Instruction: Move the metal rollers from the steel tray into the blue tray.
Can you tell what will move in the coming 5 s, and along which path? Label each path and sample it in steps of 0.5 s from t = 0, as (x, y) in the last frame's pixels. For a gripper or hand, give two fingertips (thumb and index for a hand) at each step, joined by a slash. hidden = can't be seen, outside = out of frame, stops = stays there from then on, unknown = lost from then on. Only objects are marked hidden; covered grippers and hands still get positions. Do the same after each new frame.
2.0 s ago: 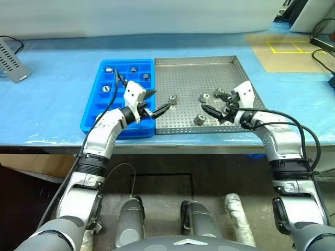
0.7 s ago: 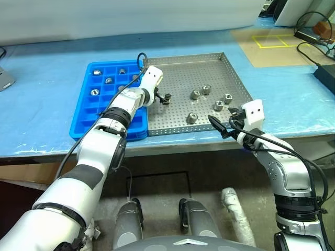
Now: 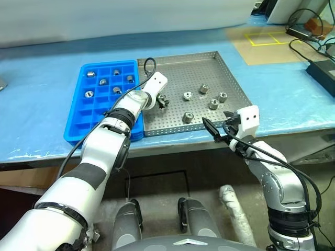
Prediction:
metal roller: (161, 98) (155, 99) (152, 87) (150, 66) hidden hidden hidden hidden (71, 123) (56, 133) (46, 142)
metal roller: (187, 96) (176, 94) (174, 92) (183, 94) hidden hidden hidden hidden (176, 93) (166, 92) (161, 94)
metal roller: (188, 118) (178, 117) (176, 116) (182, 117) hidden hidden hidden hidden (175, 116) (164, 116) (157, 117)
metal roller: (204, 89) (190, 87) (186, 86) (197, 88) (208, 90) (219, 93) (210, 91) (200, 89) (187, 86) (173, 85) (164, 85)
metal roller: (214, 104) (202, 102) (200, 101) (209, 103) (220, 106) (231, 109) (222, 107) (211, 104) (200, 100) (187, 99) (178, 98)
metal roller: (222, 97) (210, 94) (207, 93) (217, 95) (228, 99) (240, 103) (231, 100) (220, 97) (207, 93) (194, 91) (184, 89)
left gripper: (162, 96)/(169, 102) (156, 95)/(159, 99) (152, 82)/(158, 83) (145, 65)/(152, 65) (124, 79)/(130, 82) (102, 93)/(109, 99) (120, 91)/(128, 96) (149, 89)/(158, 92) (170, 88)/(178, 91) (162, 88)/(169, 93) (156, 90)/(162, 94)
right gripper: (202, 117)/(224, 112) (208, 117)/(230, 112) (202, 114)/(223, 108) (186, 111)/(205, 104) (173, 108)/(191, 100) (160, 106)/(176, 96) (176, 105)/(195, 97) (197, 105)/(218, 100) (216, 106)/(240, 104) (222, 109)/(246, 108) (227, 109)/(253, 109)

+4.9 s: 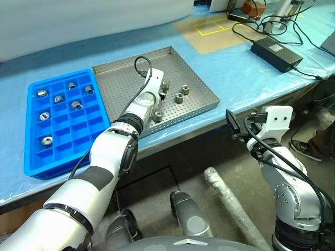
metal roller: (47, 141) (40, 146) (39, 147) (67, 128) hidden hidden hidden (97, 112) (84, 118) (69, 126) (72, 125)
metal roller: (161, 94) hidden hidden hidden (121, 92) (127, 87) (139, 86) (116, 98) (101, 104) (86, 110) (88, 109)
metal roller: (158, 117) (152, 117) (151, 116) (173, 115) hidden hidden (207, 121) (199, 118) (186, 117) (173, 115) (165, 97)
metal roller: (165, 85) (159, 86) (155, 85) (182, 85) (221, 93) (231, 95) (226, 93) (215, 90) (200, 87) (185, 85) (187, 85)
metal roller: (179, 98) (173, 98) (171, 97) (196, 99) (233, 109) (243, 111) (238, 109) (226, 106) (211, 102) (198, 99) (200, 99)
metal roller: (185, 89) (178, 89) (176, 88) hidden (258, 109) (252, 106) (247, 104) (235, 99) (219, 95) (205, 92) (207, 92)
left gripper: (158, 89)/(164, 94) (149, 92)/(155, 96) (144, 88)/(150, 92) (133, 76)/(139, 77) (123, 83)/(129, 84) (125, 83)/(131, 85) (133, 80)/(147, 77) (179, 85)/(189, 94) (189, 97)/(198, 108) (177, 106)/(184, 114) (170, 90)/(178, 95)
right gripper: (227, 109)/(252, 109) (231, 109)/(258, 108) (224, 103)/(249, 101) (183, 95)/(203, 89) (161, 94)/(177, 85) (159, 96)/(174, 87) (172, 94)/(188, 86) (213, 98)/(234, 88) (236, 108)/(261, 102) (240, 109)/(265, 104) (210, 101)/(230, 92)

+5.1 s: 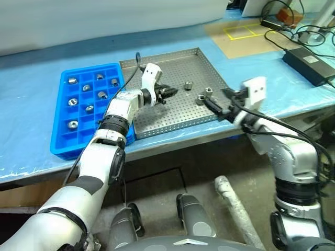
metal roller: (73, 124) hidden hidden (112, 107) hidden hidden hidden hidden hidden hidden hidden
metal roller: (90, 109) hidden hidden hidden hidden hidden hidden hidden (131, 95) hidden hidden
metal roller: (163, 92) (131, 86) hidden hidden hidden hidden hidden hidden hidden hidden hidden
metal roller: (188, 85) (230, 94) hidden hidden hidden hidden (224, 93) (225, 93) hidden hidden hidden
metal roller: (201, 99) (242, 110) hidden hidden hidden hidden hidden hidden (242, 112) hidden hidden
metal roller: (208, 92) (251, 105) (251, 105) (249, 104) hidden hidden hidden hidden hidden hidden hidden
white handheld controller: hidden hidden hidden hidden hidden hidden (13, 121) (46, 102) (95, 82) (133, 87) (144, 89)
left gripper: (169, 86)/(178, 90) (130, 82)/(140, 82) (135, 90)/(147, 93) (139, 96)/(157, 101) (142, 84)/(160, 91) (141, 80)/(158, 89) (139, 78)/(157, 88) (135, 81)/(154, 92) (129, 86)/(150, 94) (120, 91)/(142, 99) (119, 92)/(141, 99)
right gripper: (203, 99)/(221, 89) (163, 100)/(178, 88) (171, 96)/(188, 88) (184, 88)/(203, 84) (203, 87)/(217, 81) (211, 91)/(223, 87) (216, 94)/(228, 90) (220, 92)/(231, 90) (229, 89)/(240, 88) (226, 94)/(237, 93) (235, 98)/(245, 96)
human hand on the left: outside outside outside outside outside outside (0, 110)/(44, 127) (45, 90)/(83, 107) (100, 70)/(122, 91) (138, 74)/(150, 97) (151, 78)/(156, 102)

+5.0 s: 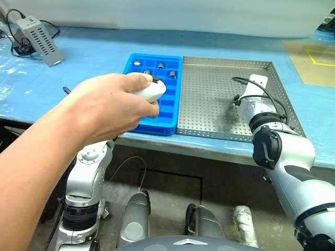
metal roller: hidden (124, 101) (124, 101) (125, 100) (125, 100) (127, 100) (129, 100) (108, 105) (96, 111) stops
metal roller: hidden (140, 92) (140, 92) (141, 92) (141, 92) (144, 92) (145, 91) (125, 95) (112, 98) stops
metal roller: hidden (130, 117) (130, 117) (131, 117) (130, 116) (133, 116) (134, 116) hidden (104, 125) (104, 125) hidden
metal roller: hidden (216, 74) (156, 85) (143, 98) (131, 108) (147, 95) (154, 104) hidden (124, 110) hidden hidden
metal roller: hidden hidden (253, 116) (253, 117) (253, 117) (255, 118) (256, 119) (236, 110) (220, 106) (219, 106) (200, 103)
metal roller: hidden hidden (264, 110) (265, 111) (264, 111) (267, 113) (268, 113) (245, 104) (230, 99) stops
left gripper: (119, 92)/(141, 99) (112, 89)/(135, 96) (101, 96)/(122, 103) (85, 94)/(108, 101) (66, 93)/(92, 97) (70, 94)/(95, 98) (105, 93)/(126, 101) (158, 84)/(174, 94) (169, 88)/(183, 99) (164, 87)/(179, 98) (155, 85)/(170, 96)
right gripper: (235, 98)/(245, 96) (212, 77)/(220, 71) (152, 90)/(162, 81) (139, 104)/(149, 94) (127, 114)/(136, 104) (143, 101)/(152, 92) (146, 101)/(157, 85) (217, 68)/(222, 59) (217, 94)/(233, 90) (211, 103)/(224, 100) (194, 102)/(205, 99)

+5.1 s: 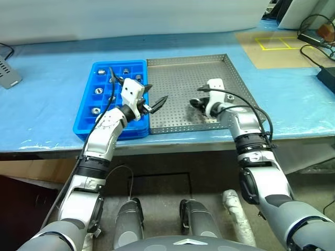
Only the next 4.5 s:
metal roller: (96, 111) hidden (118, 103) hidden (94, 111) (95, 110) (106, 107) (118, 103) hidden (110, 105)
metal roller: (112, 99) (126, 95) (134, 93) (128, 94) (110, 98) (111, 98) (122, 95) (134, 93) (132, 93) hidden
metal roller: hidden (117, 121) (125, 118) hidden (102, 126) (103, 125) (114, 122) (124, 118) (124, 119) hidden
metal roller: hidden (137, 107) (144, 105) (142, 105) hidden hidden hidden (143, 105) (142, 105) hidden
metal roller: (196, 102) (159, 83) (159, 88) (157, 96) hidden hidden hidden hidden (157, 95) (151, 96)
metal roller: (230, 98) (245, 105) (255, 109) hidden (228, 98) (226, 98) (189, 94) (152, 89) (152, 118) (148, 121)
left gripper: (152, 85)/(168, 96) (113, 87)/(133, 97) (104, 92)/(125, 99) (140, 86)/(158, 95) (166, 82)/(181, 93) (164, 83)/(179, 95) (131, 83)/(149, 94) (98, 84)/(118, 93) (111, 83)/(130, 93) (150, 84)/(167, 94)
right gripper: (190, 102)/(201, 98) (154, 85)/(165, 80) (161, 85)/(171, 78) (193, 75)/(199, 64) (228, 91)/(232, 79) (217, 98)/(229, 94) (183, 97)/(193, 90) (149, 96)/(158, 87) (161, 115)/(167, 101) (189, 87)/(204, 80)

